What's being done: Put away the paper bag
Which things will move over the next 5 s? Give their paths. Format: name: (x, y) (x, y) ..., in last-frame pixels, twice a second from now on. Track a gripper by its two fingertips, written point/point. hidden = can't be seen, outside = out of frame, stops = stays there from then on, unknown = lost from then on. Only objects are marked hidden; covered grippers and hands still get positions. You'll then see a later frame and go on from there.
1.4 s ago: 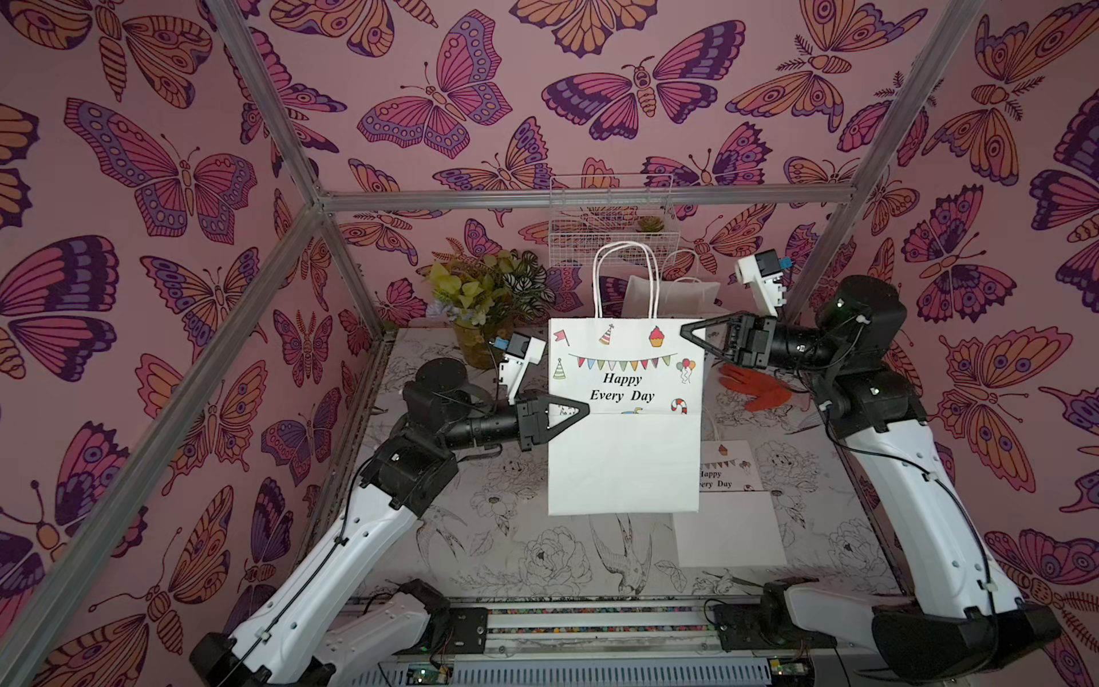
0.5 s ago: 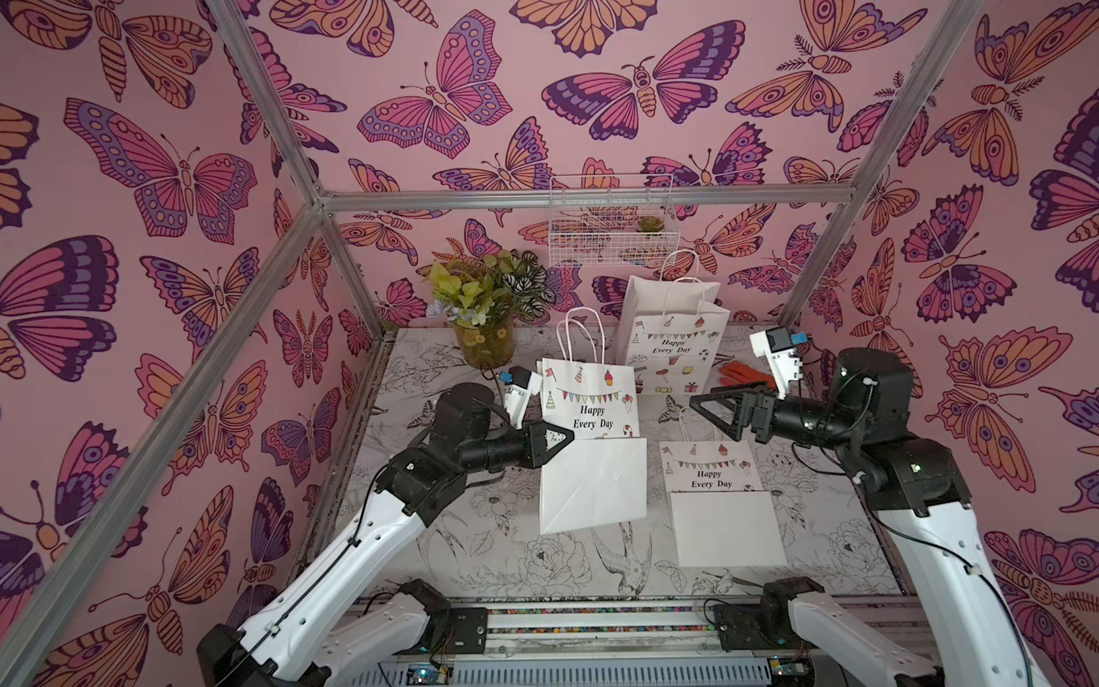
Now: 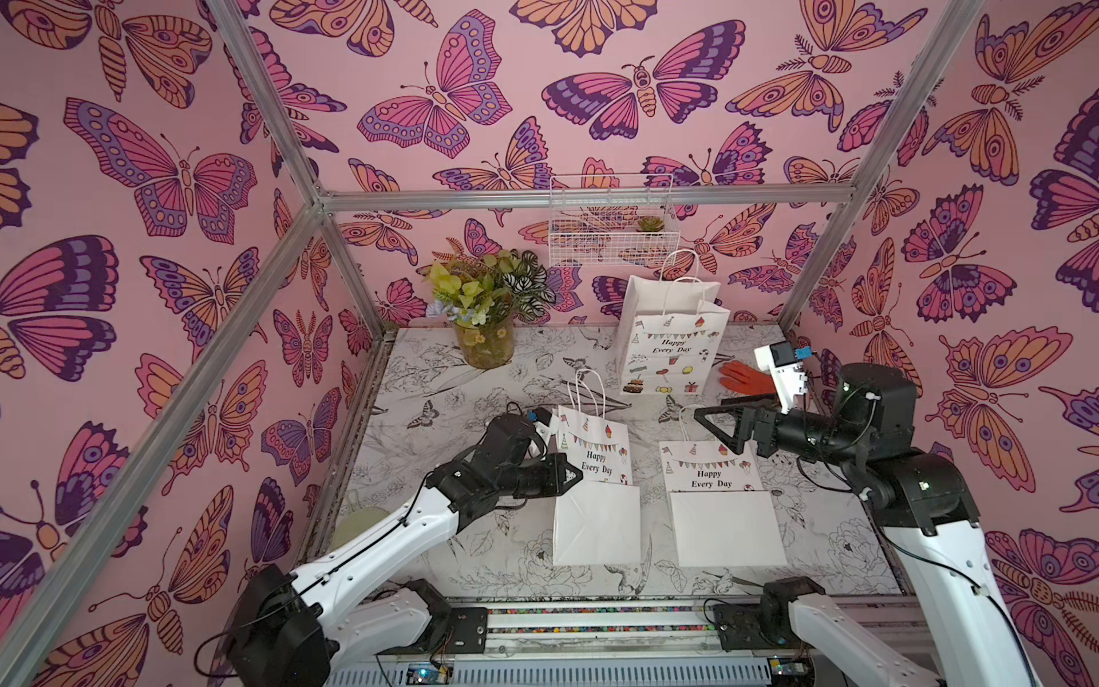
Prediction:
folded white paper bag: (594, 486) (604, 495) (614, 504) stops
robot's left gripper: (580, 475)/(581, 475) (594, 489)/(594, 488) (595, 496)/(596, 496) (593, 500)/(595, 500) (594, 493)/(596, 493) (579, 499)/(597, 495) (564, 489)/(589, 484) (572, 501)/(597, 496) (573, 485)/(598, 482) (589, 388)/(616, 396) (604, 342)/(629, 350)
robot's right gripper: (695, 413)/(719, 406) (696, 421)/(721, 414) (696, 422)/(722, 415) (694, 425)/(721, 416) (693, 425)/(720, 416) (694, 425)/(722, 416) (694, 426)/(721, 417) (694, 427)/(722, 418) (693, 424)/(721, 415) (709, 372)/(746, 374) (747, 325)/(765, 338)

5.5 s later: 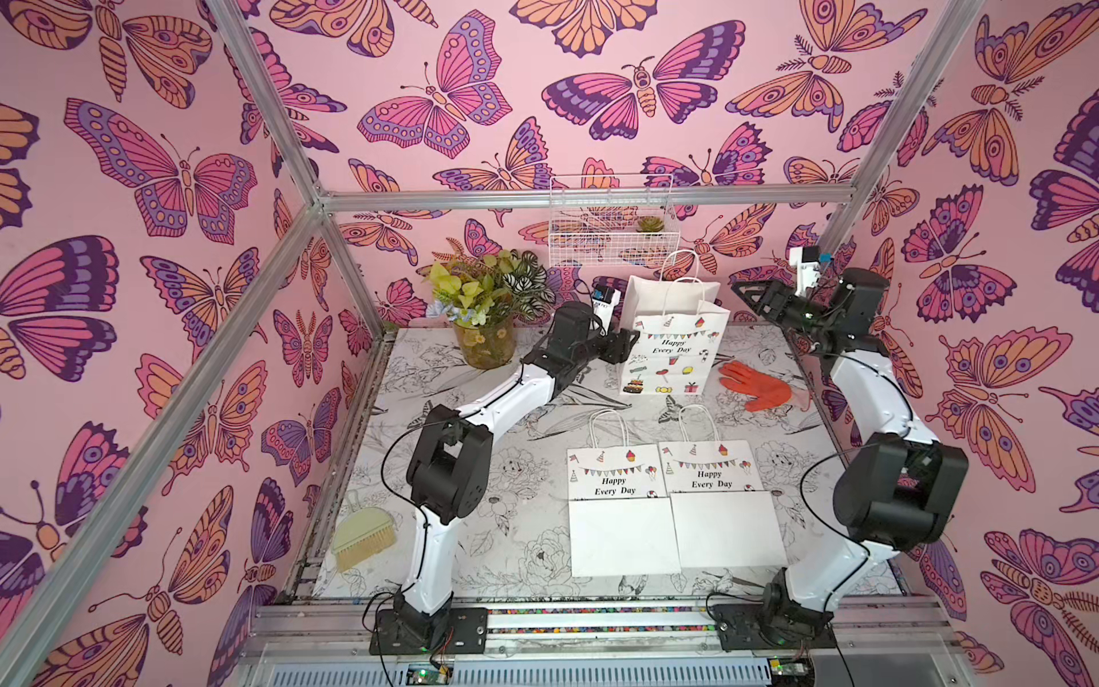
white paper bag with party pictures: (670, 345) (666, 345) (656, 349) (655, 347) (654, 346) (653, 343) (632, 348) (592, 365) (600, 396) (599, 410) (603, 405)
robot's left gripper: (618, 326)/(642, 334) (619, 335)/(642, 342) (607, 342)/(629, 348) (604, 346)/(626, 350) (596, 347)/(619, 352) (535, 334)/(556, 333) (479, 352)/(492, 346) (495, 344)/(493, 341) (535, 378)/(525, 388) (534, 390)/(524, 408) (528, 337)/(524, 336)
robot's right gripper: (735, 285)/(746, 294) (711, 305)/(721, 312) (686, 332)/(700, 335) (678, 341)/(694, 340) (685, 337)/(685, 337) (688, 313)/(689, 313) (676, 307)/(676, 308) (679, 344)/(678, 344) (673, 358)/(673, 358) (674, 360)/(673, 360) (695, 372)/(694, 371)

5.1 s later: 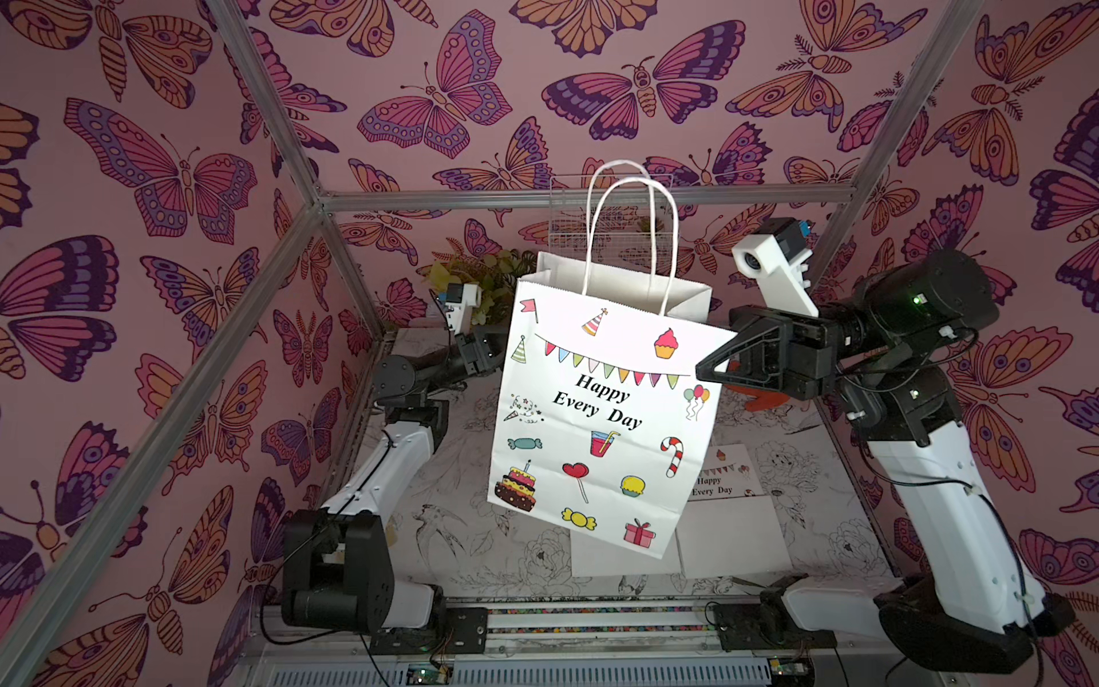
white paper bag with party pictures: (604, 404) (575, 416) (554, 413) (551, 368) (561, 337) (593, 317) (589, 322) (584, 343) (563, 352) stops
robot's left gripper: (535, 337)/(529, 333) (510, 318)/(497, 334) (497, 323)/(479, 351) (482, 308)/(468, 325) (460, 280)/(448, 287) (441, 308)/(442, 310) (457, 308)/(451, 310) (512, 329)/(503, 341) (505, 309)/(495, 323) (495, 288)/(481, 306) (500, 275)/(487, 288)
robot's right gripper: (695, 373)/(694, 373) (680, 365)/(679, 365) (676, 351)/(675, 351) (673, 325)/(673, 325) (665, 299)/(664, 299) (694, 287)/(693, 287) (687, 297)/(687, 297) (672, 296)/(672, 296) (653, 311)/(653, 311) (671, 315)/(670, 315) (657, 313)/(657, 313)

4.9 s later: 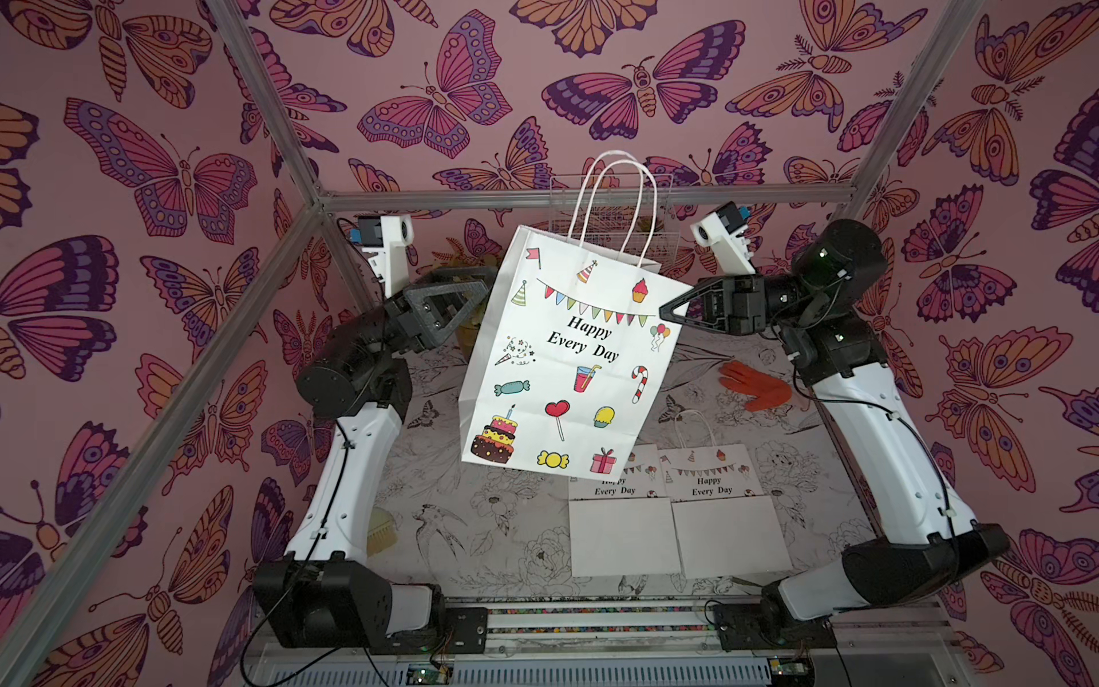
white paper bag with party pictures: (570, 352) (565, 361) (568, 370) (572, 380) (570, 382) (570, 377) (571, 357) (585, 333) (594, 330) stops
robot's left gripper: (498, 273)/(485, 287) (522, 286)/(514, 297) (529, 293)/(526, 302) (528, 286)/(525, 297) (527, 293)/(526, 298) (526, 300)/(526, 300) (527, 282)/(527, 282) (523, 253)/(522, 253) (531, 244)/(531, 243) (536, 249)/(536, 249) (538, 251)/(537, 251)
robot's right gripper: (660, 314)/(659, 314) (649, 314)/(649, 314) (647, 324)/(647, 324) (650, 337)/(650, 337) (647, 336)/(646, 336) (648, 335)/(646, 335) (715, 348)/(706, 340) (693, 376)/(691, 373) (652, 394)/(648, 384) (642, 376)/(638, 362) (660, 368)/(661, 343)

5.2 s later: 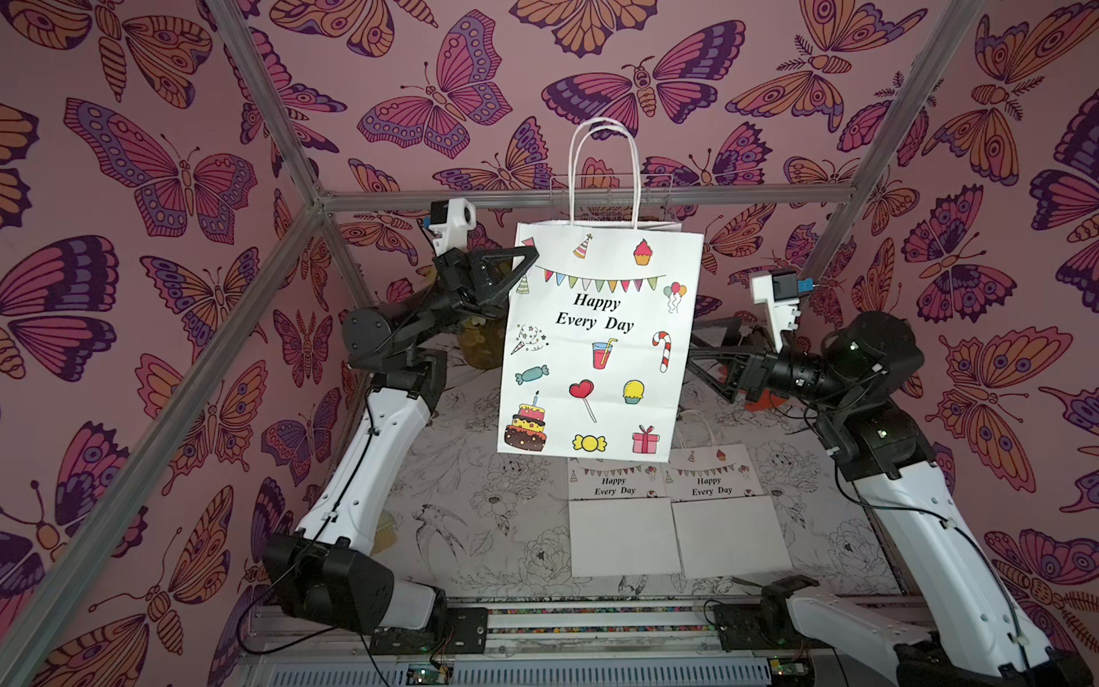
white paper bag with party pictures: (599, 340) (603, 345) (606, 358) (606, 371) (602, 385) (597, 399) (596, 400) (594, 400) (591, 397) (607, 393) (620, 393)
robot's left gripper: (538, 254)/(537, 253) (544, 259)/(544, 258) (552, 265)/(551, 265) (554, 278)/(554, 278) (552, 288)/(552, 288) (547, 310)/(547, 310) (544, 310)/(544, 310) (539, 311)/(539, 311) (538, 314)/(537, 315) (526, 344)/(528, 352) (517, 408)/(527, 420)
robot's right gripper: (678, 354)/(679, 331) (672, 316)/(662, 301) (662, 311)/(651, 296) (691, 318)/(666, 298) (715, 353)/(670, 315) (673, 328)/(645, 312) (649, 329)/(636, 320) (634, 327)/(629, 322) (625, 324)/(625, 324) (630, 323)/(630, 323) (653, 324)/(653, 324)

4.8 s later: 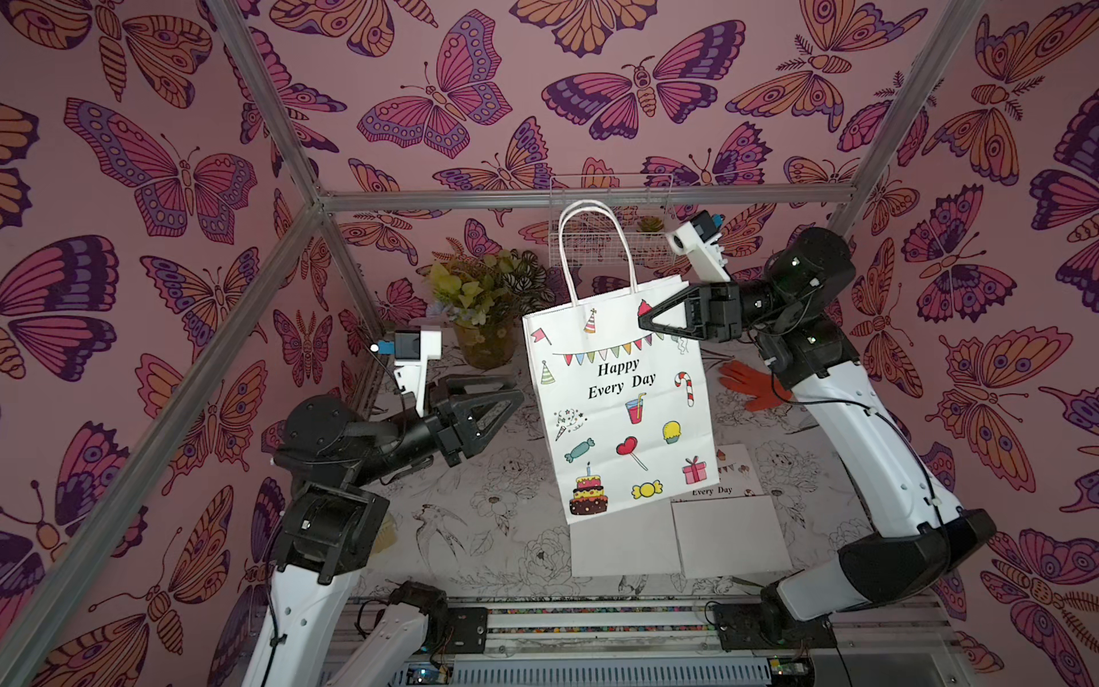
white paper bag with party pictures: (618, 397) (622, 386) (614, 400) (610, 415) (616, 423) (620, 431) (620, 431) (615, 423) stops
robot's left gripper: (515, 380)/(523, 393) (520, 430)/(530, 443) (560, 434)/(571, 449) (569, 422)/(580, 440) (546, 388)/(558, 401) (548, 366)/(555, 378) (549, 375)/(551, 395) (563, 380)/(568, 394) (572, 386)/(575, 390) stops
robot's right gripper: (639, 324)/(638, 324) (638, 315)/(637, 315) (615, 324)/(614, 324) (620, 335)/(620, 335) (623, 340)/(623, 340) (633, 347)/(632, 347) (635, 350)/(635, 350) (632, 342)/(631, 342) (638, 350)/(638, 350) (638, 354)/(637, 352) (646, 376)/(635, 368)

